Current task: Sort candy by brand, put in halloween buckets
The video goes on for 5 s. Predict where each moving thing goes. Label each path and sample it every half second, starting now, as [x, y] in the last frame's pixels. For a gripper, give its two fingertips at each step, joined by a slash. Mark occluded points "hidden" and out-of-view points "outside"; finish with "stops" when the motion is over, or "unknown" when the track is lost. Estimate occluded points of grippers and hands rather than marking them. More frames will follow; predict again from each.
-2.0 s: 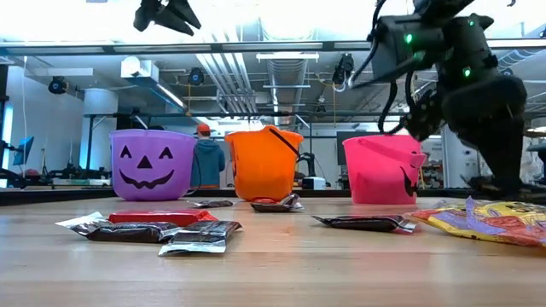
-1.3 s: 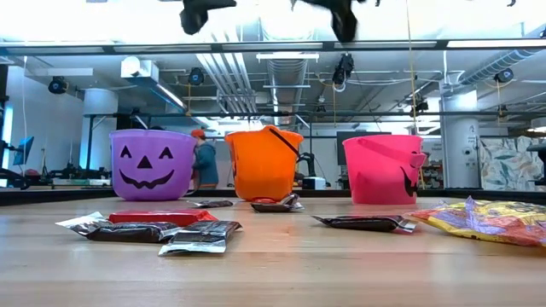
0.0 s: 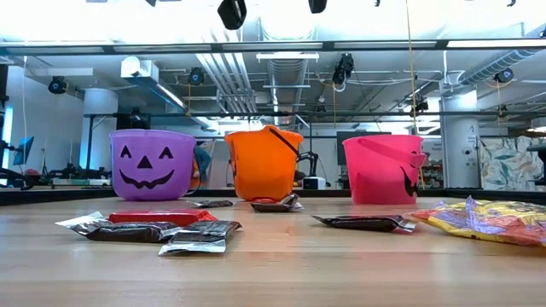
yellow candy packet: [465, 207] [465, 207] [465, 207] [465, 207] [465, 207] [465, 207] [465, 205] [465, 203] [408, 129] [370, 97] [384, 123]
robot's left gripper: outside outside [243, 52]/[244, 49] [154, 116]/[156, 116] [145, 135]/[153, 134] [184, 96]/[193, 89] [210, 62]/[218, 52] [213, 67]/[221, 57] [216, 64]/[223, 53] [195, 69]/[200, 53] [187, 84]/[194, 68]
robot's right gripper: outside outside outside outside/[292, 4] [319, 22]/[331, 43] [458, 112]/[476, 120] [480, 202]/[496, 203] [483, 221]/[484, 222] [366, 81]/[366, 81] [388, 101]/[389, 100] [384, 116]/[389, 115]

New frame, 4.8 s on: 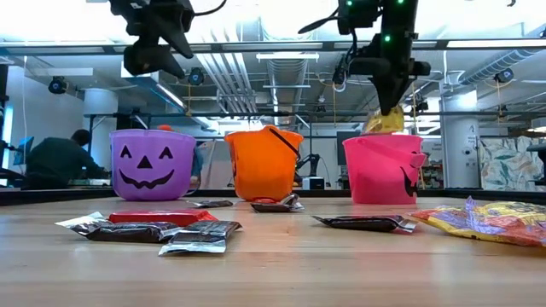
dark brown candy bar: [212, 204] [212, 204] [212, 204] [213, 204] [215, 204] [216, 205] [216, 205] [216, 205] [217, 205] [218, 205] [200, 206]
robot's left gripper: [184, 75]/[190, 59] [198, 118]/[210, 106] [208, 170]/[221, 167] [208, 200]/[217, 202] [205, 212]/[212, 214] [222, 195]/[222, 195] [192, 167]/[192, 167] [221, 162]/[222, 162] [213, 202]/[232, 196] [206, 222]/[212, 222] [189, 207]/[189, 207]
robot's right gripper: [386, 116]/[388, 115] [383, 110]/[391, 109] [379, 106]/[388, 106] [379, 106]/[388, 106] [379, 106]/[388, 106] [379, 106]/[388, 106] [379, 106]/[388, 107] [371, 104]/[379, 105] [366, 103]/[373, 105] stops

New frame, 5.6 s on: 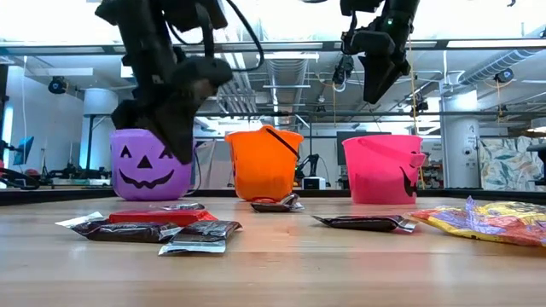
dark brown candy bar: [178, 207] [178, 207] [178, 207] [178, 207] [178, 207] [178, 207] [181, 203] [186, 198] [193, 167] [170, 121] [150, 118]
robot's left gripper: [188, 162]/[188, 162] [186, 158]/[186, 158] [182, 172]/[186, 169] [186, 147]/[192, 144] [181, 162]/[184, 160] [173, 192]/[188, 189] [174, 207]/[184, 209] [178, 225]/[186, 226] [185, 211]/[185, 211] [183, 102]/[183, 102] [152, 124]/[152, 124]
robot's right gripper: [368, 102]/[373, 105] [367, 101]/[373, 104] [367, 103]/[373, 106] [369, 109]/[375, 112] [366, 109]/[372, 112] [363, 108]/[370, 111] [360, 108]/[367, 111] [361, 108]/[367, 111] [361, 108]/[367, 111] [353, 105]/[360, 109] [349, 104]/[357, 108]

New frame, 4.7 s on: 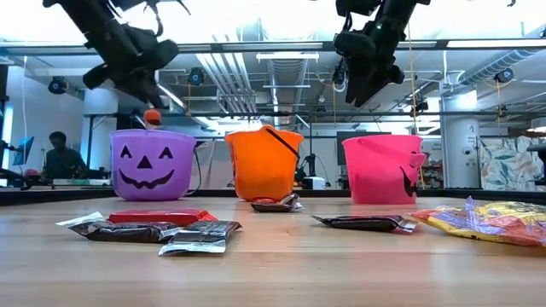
dark brown candy bar: [152, 101] [149, 129] [150, 128] [149, 130] hidden hidden hidden hidden hidden hidden hidden
dark brown candy bar: [288, 201] [288, 201] [288, 201] [288, 201] [288, 201] [288, 201] [288, 201] [288, 201] [288, 200] [288, 196] [264, 86]
robot's left gripper: [160, 106]/[160, 106] [153, 131]/[153, 131] [154, 130]/[154, 130] [151, 135]/[151, 135] [147, 141]/[147, 140] [148, 143]/[151, 142] [181, 78]/[184, 74] outside [197, 13]/[196, 2] [198, 19]/[198, 9] [186, 13]/outside
robot's right gripper: [349, 104]/[357, 108] [350, 104]/[357, 108] [349, 104]/[357, 108] [314, 125]/[323, 128] [303, 128]/[311, 129] [305, 120]/[313, 123] [294, 61]/[303, 74] [294, 127]/[309, 135] [277, 195]/[298, 200] [287, 207]/[292, 208] [270, 80]/[271, 81]

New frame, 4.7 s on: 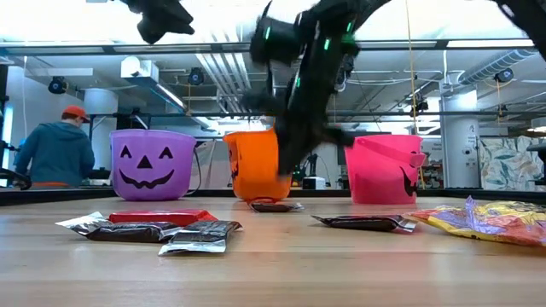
dark brown candy bar: [283, 171] [251, 30] [234, 6] [236, 8] [241, 13] [165, 70] [153, 117] hidden hidden hidden hidden
yellow, red and purple candy packet: [498, 223] [498, 223] [498, 223] [498, 223] [498, 223] [498, 223] [498, 223] [498, 223] [498, 223] [498, 223] [512, 219]
robot's left gripper: [193, 30]/[192, 21] [209, 10]/outside [234, 24]/outside [250, 7]/outside [251, 8]/[251, 7] [177, 75]/[178, 75] [159, 138]/[160, 139] [167, 130]/[171, 131] [184, 80]/[190, 75] [184, 41]/[189, 32] [185, 52]/[190, 44]
robot's right gripper: [283, 176]/[284, 176] [255, 37]/[255, 37] [240, 12]/[240, 13] [240, 13]/[240, 13] [248, 30]/[251, 36] [256, 47]/[265, 61] [260, 52]/[271, 66] [293, 55]/[305, 76] [445, 95]/[458, 117] [450, 196]/[471, 206] [470, 226]/[489, 233]

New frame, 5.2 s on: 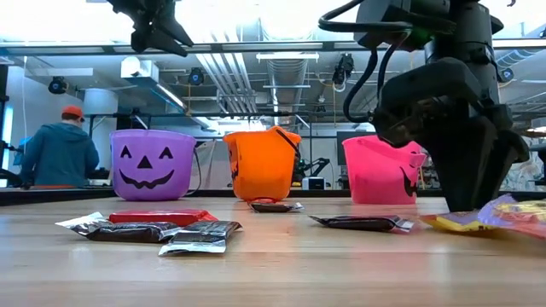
yellow candy packet: [461, 222] [383, 136] [350, 96] [371, 114] hidden hidden hidden hidden hidden hidden hidden
yellow, red and purple candy packet: [520, 217] [519, 228] [518, 235] stops
dark brown candy bar: [362, 223] [362, 223] [362, 223] [362, 223] [362, 223] [362, 223] [360, 223] [353, 219] [342, 202] [307, 116] [246, 5]
robot's left gripper: [187, 53]/[192, 45] [190, 60]/[196, 52] [191, 60]/[196, 52] [188, 51]/[193, 41] [177, 56]/[181, 47] [177, 54]/[180, 45] [176, 54]/[180, 45] [175, 55]/[179, 46] [175, 56]/[178, 47] outside [213, 12]/outside
robot's right gripper: [470, 244]/[483, 246] [414, 182]/[415, 183] [358, 91]/[359, 91] [375, 122]/[381, 121] [344, 95]/[355, 101] [385, 135]/[381, 144] [372, 208]/[371, 213] [402, 281]/[399, 274] [376, 246]/[376, 246] [303, 104]/[303, 105] [245, 9]/[245, 9]

